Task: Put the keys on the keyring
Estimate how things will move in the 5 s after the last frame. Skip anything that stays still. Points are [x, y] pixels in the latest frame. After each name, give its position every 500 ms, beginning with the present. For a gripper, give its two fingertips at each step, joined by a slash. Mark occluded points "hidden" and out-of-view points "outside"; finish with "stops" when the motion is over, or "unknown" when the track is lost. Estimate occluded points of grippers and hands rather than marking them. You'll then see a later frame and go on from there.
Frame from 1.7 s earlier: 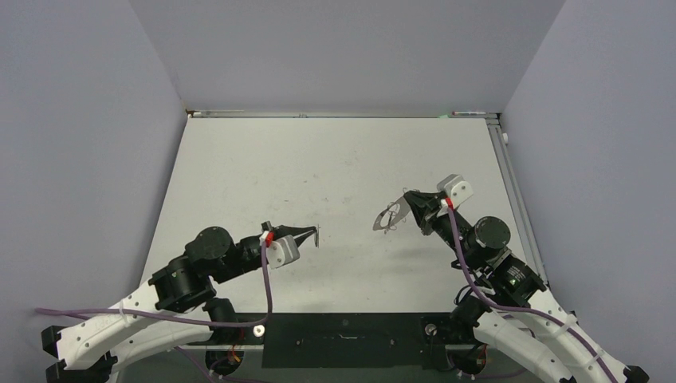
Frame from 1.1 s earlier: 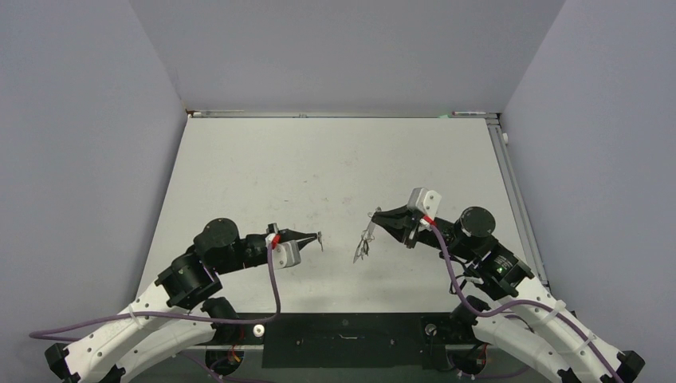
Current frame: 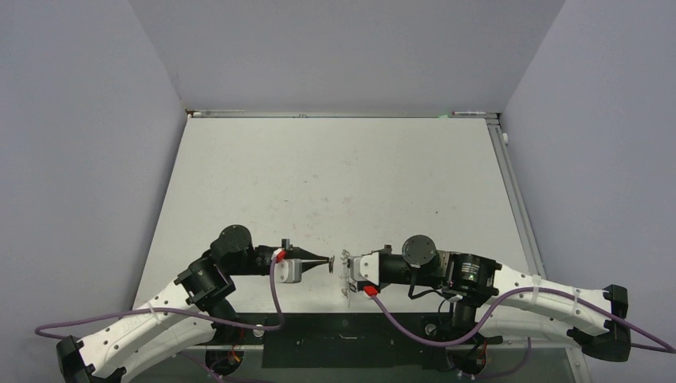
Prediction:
robot's left gripper: [329, 258]/[329, 261] [332, 261]/[332, 264] [334, 265]/[334, 268] [335, 266]/[335, 269] [335, 268]/[335, 270] [335, 269]/[335, 272] [336, 269]/[335, 272] [336, 269]/[335, 272] [336, 262]/[334, 280] [339, 258]/[339, 273] [341, 261]/[341, 269]

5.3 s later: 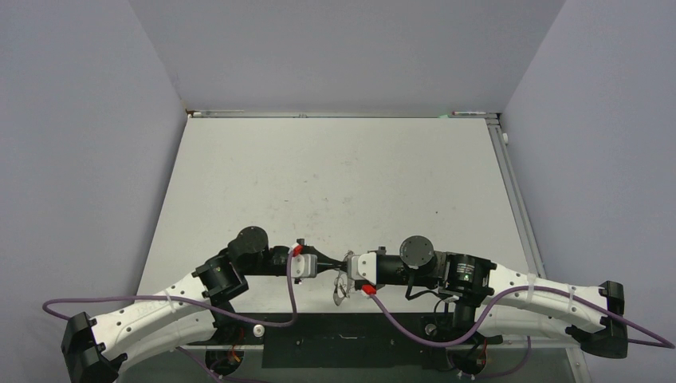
robot's left gripper: [341, 262]/[341, 265] [338, 256]/[339, 259] [337, 259]/[337, 261] [337, 260]/[337, 263] [336, 260]/[336, 263] [336, 260]/[336, 262] [336, 259]/[336, 262] [335, 259]/[335, 262] [334, 259]/[334, 262] [334, 250]/[335, 265] [336, 252]/[336, 258]
robot's right gripper: [340, 267]/[340, 263] [342, 269]/[343, 255] [338, 264]/[339, 251] [333, 261]/[334, 251] [333, 261]/[334, 251] [336, 263]/[337, 252] [333, 264]/[334, 255] [332, 262]/[333, 257] [332, 261]/[332, 257] [338, 256]/[338, 252] [337, 255]/[337, 251]

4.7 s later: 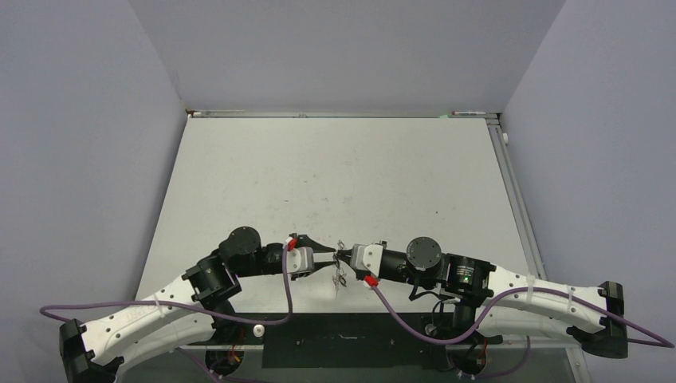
robot's right gripper: [337, 255]/[338, 251] [337, 255]/[337, 251] [341, 252]/[342, 248] [340, 249]/[341, 246] [338, 250]/[340, 246] [335, 251]/[336, 247] [332, 253]/[333, 249] [331, 254]/[332, 250] [329, 257]/[331, 250] [328, 252]/[332, 231] [334, 262]/[335, 247]

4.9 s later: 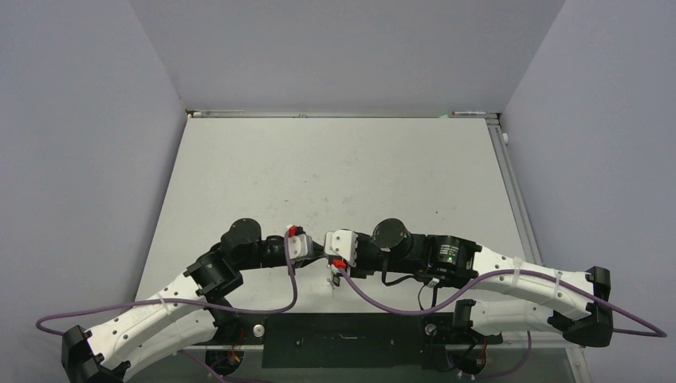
robot's left gripper: [331, 250]/[332, 253] [332, 252]/[333, 255] [332, 252]/[333, 255] [330, 247]/[331, 259] [326, 237]/[329, 256] [325, 239]/[328, 265] [324, 243]/[326, 261] stops
robot's right gripper: [334, 263]/[335, 247] [332, 257]/[333, 246] [331, 254]/[331, 247] [331, 255]/[331, 251] [336, 248]/[337, 244] [336, 248]/[337, 244] [334, 247]/[335, 243] [330, 249]/[331, 245] [328, 251]/[329, 247] [328, 252]/[329, 248] [321, 249]/[322, 245]

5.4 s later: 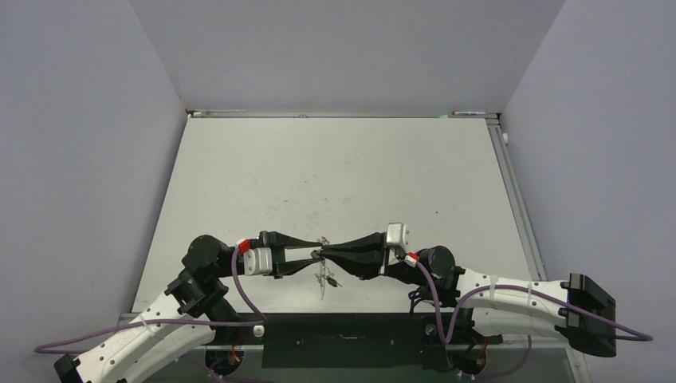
robot's right gripper: [321, 251]/[322, 247] [321, 252]/[322, 248] [320, 252]/[321, 248] [320, 252]/[321, 248] [324, 239]/[330, 219] [333, 249]/[334, 234] [333, 255]/[332, 243] stops

